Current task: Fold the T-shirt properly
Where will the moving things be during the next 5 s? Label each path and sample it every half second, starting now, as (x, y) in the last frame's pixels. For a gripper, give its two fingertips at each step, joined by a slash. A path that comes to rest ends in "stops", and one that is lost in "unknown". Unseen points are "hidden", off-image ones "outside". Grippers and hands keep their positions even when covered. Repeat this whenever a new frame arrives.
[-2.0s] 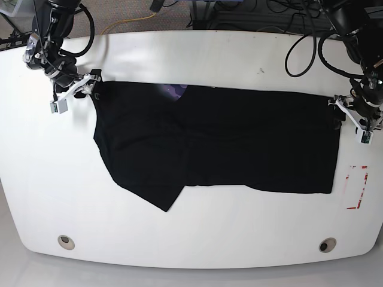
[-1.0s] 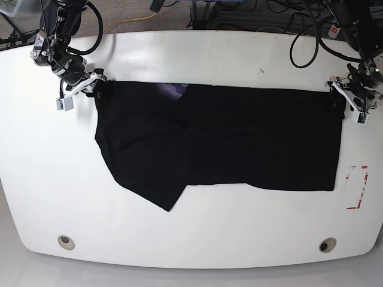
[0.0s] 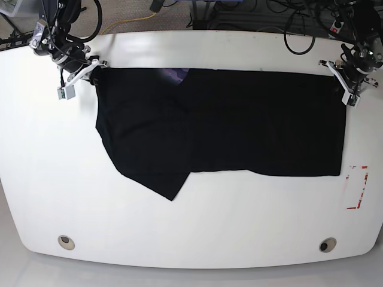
black T-shirt: (216, 124) (218, 102) stops
robot's left gripper: (337, 91)/(335, 90) (349, 74)/(337, 70) (360, 78)/(344, 74) (346, 71)/(331, 65) (341, 69)/(325, 63) (340, 74)/(338, 73) (350, 104)/(344, 103) (371, 112)/(352, 109) (369, 99)/(350, 96) (370, 103)/(350, 100) (372, 116)/(353, 113)
robot's right gripper: (103, 81)/(101, 81) (103, 65)/(101, 65) (103, 67)/(101, 67) (103, 67)/(101, 67) (104, 66)/(102, 66) (104, 66)/(102, 66) (105, 66)/(103, 66) (104, 67)/(102, 67) (113, 73)/(90, 75) (105, 116)/(83, 116) (112, 151)/(92, 149)

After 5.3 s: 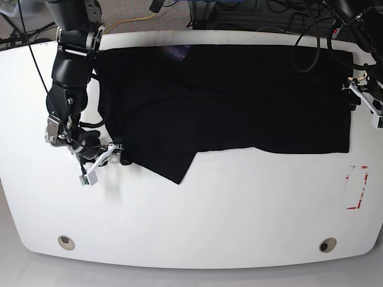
black T-shirt: (220, 102) (220, 102) (220, 102) (220, 102) (220, 102) (220, 102) (220, 103) (218, 106) (217, 109) (216, 107) (215, 101)
robot's left gripper: (372, 116)/(352, 113) (372, 115)/(353, 113) (372, 117)/(352, 115) (376, 143)/(358, 144) (353, 150)/(336, 152) (346, 156)/(330, 158) (338, 156)/(337, 156) (339, 168)/(339, 168) (340, 158)/(340, 158) (341, 129)/(340, 129) (340, 107)/(336, 106)
robot's right gripper: (128, 166)/(107, 165) (157, 171)/(136, 173) (169, 169)/(157, 171) (162, 168)/(162, 168) (163, 168)/(162, 168) (163, 168)/(162, 168) (161, 168)/(160, 168) (137, 193)/(137, 193) (120, 175)/(119, 175) (123, 127)/(122, 127) (123, 98)/(120, 100)

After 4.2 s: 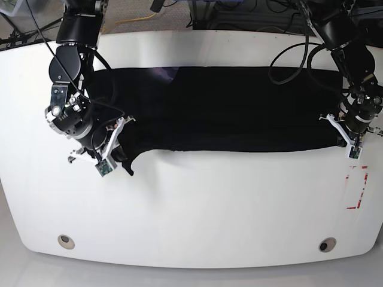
black T-shirt: (217, 111) (216, 104) (215, 98) stops
robot's left gripper: (341, 147)/(341, 147) (340, 119)/(339, 119) (345, 107)/(331, 102) (371, 110)/(355, 109) (362, 88)/(350, 90) (350, 88)/(338, 90) (351, 92)/(340, 94) (351, 89)/(336, 93) (347, 99)/(333, 104) (334, 97)/(327, 99) (336, 93)/(334, 93)
robot's right gripper: (121, 156)/(120, 156) (122, 116)/(121, 116) (116, 91)/(96, 95) (123, 99)/(100, 104) (141, 95)/(121, 99) stops

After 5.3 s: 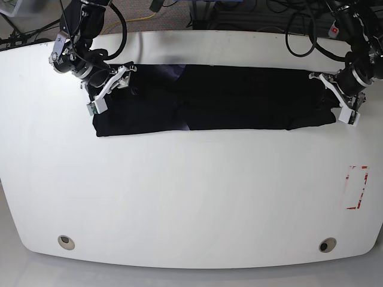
black T-shirt: (212, 99) (200, 100) (188, 101) (181, 102) (181, 102) (181, 102) (181, 102) (182, 103) (192, 106) (208, 109) (220, 112)
robot's left gripper: (314, 112)/(312, 111) (261, 124)/(259, 123) (235, 125)/(233, 124) (215, 129)/(202, 120) (210, 140)/(194, 126) (260, 115)/(255, 112) (260, 104)/(258, 103) (265, 109)/(263, 108) (263, 110)/(261, 109) (246, 107)/(244, 106) (247, 106)/(245, 105)
robot's right gripper: (139, 96)/(121, 99) (139, 101)/(122, 103) (139, 101)/(122, 102) (139, 101)/(122, 102) (136, 103)/(118, 106) (107, 125)/(82, 123) (103, 121)/(84, 115) (128, 112)/(117, 109) (115, 117)/(114, 117) (182, 118)/(181, 119) (227, 126)/(226, 126)

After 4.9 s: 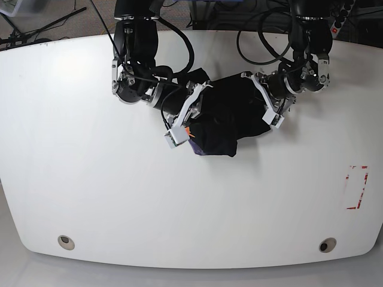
black T-shirt: (220, 112) (220, 112) (220, 112) (220, 112) (220, 112) (218, 114) (216, 119) (230, 117) (242, 115) (245, 116) (278, 122)
robot's left gripper: (247, 106)/(245, 105) (247, 105)/(245, 105) (287, 111)/(282, 110) (326, 109)/(321, 107) (235, 103)/(232, 100) (227, 86)/(224, 82) (252, 113)/(249, 109) (268, 146)/(264, 143) (277, 153)/(273, 150) (255, 139)/(235, 132) (275, 141)/(255, 137)
robot's right gripper: (228, 124)/(226, 124) (227, 126)/(212, 133) (263, 109)/(247, 124) (224, 134)/(204, 149) (190, 177)/(183, 181) (201, 161)/(195, 165) (174, 140)/(169, 144) (184, 107)/(178, 112) (208, 104)/(202, 109) (176, 114)/(169, 118) (160, 116)/(154, 120)

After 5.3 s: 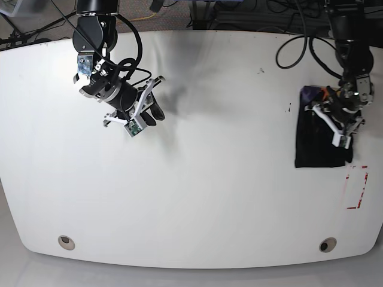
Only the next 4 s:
black T-shirt: (327, 127) (381, 99) hidden (381, 99) stops
robot's left gripper: (333, 136)/(315, 132) outside/(379, 111) (371, 141)/(353, 138) (321, 133)/(299, 132) (306, 66)/(284, 65) (301, 5)/(280, 4) outside outside outside
robot's right gripper: (160, 119)/(154, 124) (161, 120)/(154, 125) (152, 130)/(145, 135) (124, 133)/(116, 135) (112, 78)/(105, 79) (118, 17)/(111, 18) outside outside (143, 5)/(137, 5)

